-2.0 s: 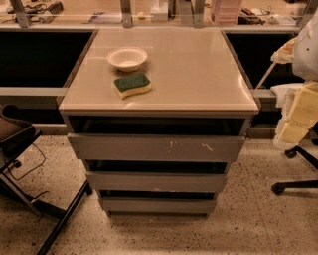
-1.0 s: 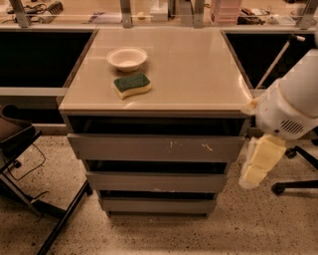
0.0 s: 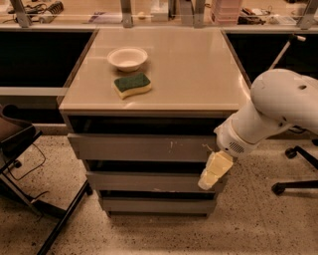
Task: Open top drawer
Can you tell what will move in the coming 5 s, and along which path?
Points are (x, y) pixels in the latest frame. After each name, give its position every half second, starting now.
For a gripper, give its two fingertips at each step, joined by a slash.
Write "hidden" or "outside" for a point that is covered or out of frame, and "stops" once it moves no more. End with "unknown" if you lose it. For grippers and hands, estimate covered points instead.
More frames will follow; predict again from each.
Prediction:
gray cabinet drawer: (157, 135) (157, 135) (157, 135) (157, 135) (157, 135) (156, 136) (156, 136) (156, 138) (156, 138) (156, 141) (155, 143)
robot gripper: (205, 187)/(202, 182) (191, 179)/(189, 175) (185, 172)/(183, 168) (183, 170)/(181, 166) (164, 170)/(163, 166) (166, 167)/(165, 162) (169, 158)/(171, 150) (172, 153)/(174, 146) (172, 153)/(174, 146) (172, 155)/(175, 147) (173, 157)/(176, 149)

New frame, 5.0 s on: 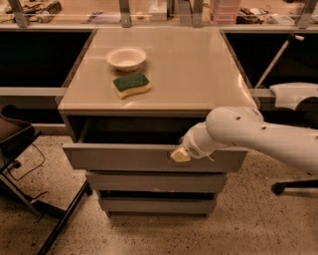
gray cabinet drawer: (155, 143) (155, 146) (156, 148) (156, 151) (156, 154) (156, 156) (155, 160) (155, 162) (156, 163) (156, 165) (156, 166)
robot gripper: (173, 157)/(176, 149) (174, 161)/(178, 152) (175, 164)/(179, 154) (177, 168)/(180, 157) (181, 173)/(184, 162) (182, 176)/(185, 164) (182, 182)/(186, 170) (184, 186)/(187, 174) (185, 188)/(188, 176) (187, 191)/(189, 179) (188, 193)/(190, 181)

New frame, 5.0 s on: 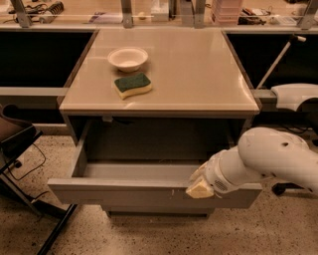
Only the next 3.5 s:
gray cabinet drawer: (156, 166) (156, 169) (156, 171) (156, 173) (156, 175) (156, 177) stops
robot gripper: (188, 193)/(190, 181) (189, 197)/(191, 185) (190, 201)/(192, 188) (192, 205)/(194, 192) (195, 207)/(198, 194) (198, 210)/(201, 197) (202, 213)/(204, 200) (202, 213)/(204, 200)

